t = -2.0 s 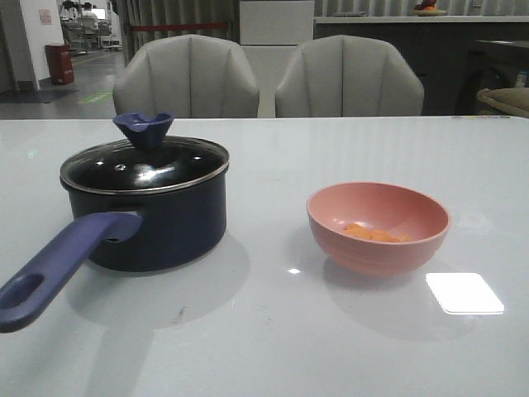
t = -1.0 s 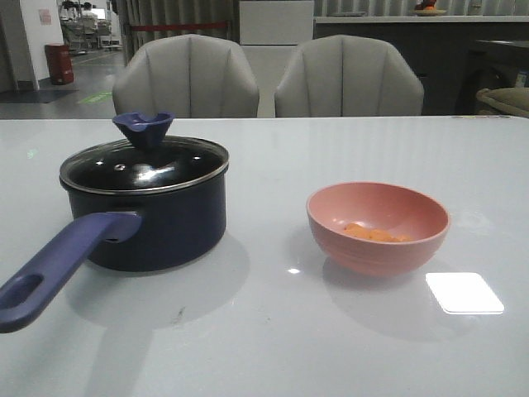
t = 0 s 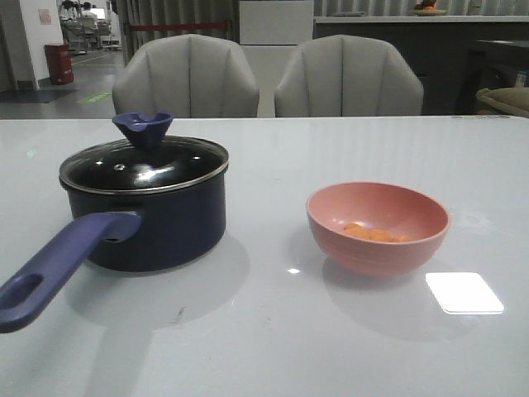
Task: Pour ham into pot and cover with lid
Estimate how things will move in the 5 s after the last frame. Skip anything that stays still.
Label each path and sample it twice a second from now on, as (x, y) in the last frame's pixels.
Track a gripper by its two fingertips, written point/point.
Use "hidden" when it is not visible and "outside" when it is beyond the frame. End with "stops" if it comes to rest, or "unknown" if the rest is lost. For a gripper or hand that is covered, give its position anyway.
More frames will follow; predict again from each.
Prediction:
glass lid with blue knob: (145, 160) (145, 160) (145, 160) (145, 160) (145, 160) (123, 138) (68, 133) (14, 219) (10, 243) stops
robot's left gripper: outside outside (103, 71)/(163, 68) (151, 103)/(206, 104) (165, 138)/(218, 139) (175, 126)/(213, 126) (8, 71)/(56, 73) outside/(2, 206) outside/(35, 224) outside/(19, 76) outside

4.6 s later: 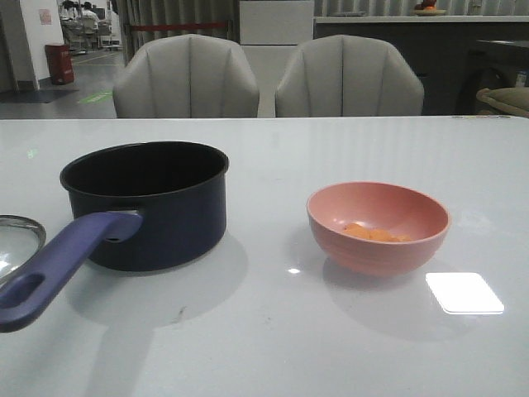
pink bowl: (379, 227) (379, 227) (379, 227) (379, 227) (379, 227) (380, 227) (359, 189) (264, 101) (163, 51) (137, 54) (131, 58)
orange ham slices: (375, 234) (375, 234) (375, 234) (375, 234) (375, 234) (375, 233) (375, 232) hidden (169, 84) (157, 88) hidden
robot's left gripper: outside/(7, 40) outside outside outside outside outside outside stops
robot's right gripper: outside outside outside outside outside (429, 189)/(481, 194) (406, 204)/(423, 207) (285, 94)/(300, 97) (200, 39)/(215, 40) (160, 30)/(171, 15) (157, 18)/(170, 4)

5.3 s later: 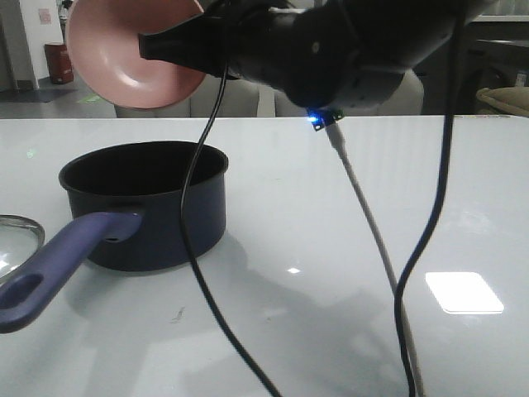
pink bowl: (137, 43) (237, 78) (348, 175) (348, 226) stops
robot's left gripper: outside outside outside outside outside outside outside outside outside outside outside/(15, 196)
robot's right gripper: (183, 41)/(199, 41) (272, 75)/(287, 76) (383, 169)/(399, 169) (371, 215)/(401, 216) (397, 76)/(440, 73) outside outside outside stops

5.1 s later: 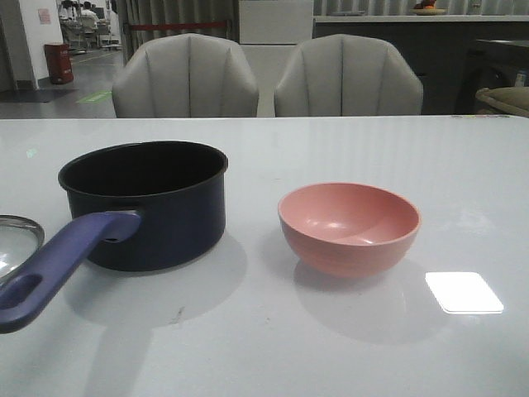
glass lid with blue knob: (12, 245) (9, 243) (10, 196) (47, 128) (130, 123) (140, 159) stops
robot's left gripper: outside/(18, 204) outside/(17, 234) outside/(22, 206) (10, 86)/(55, 86) (162, 100)/(198, 100) (169, 133)/(205, 135) (173, 115)/(217, 117) outside outside outside outside

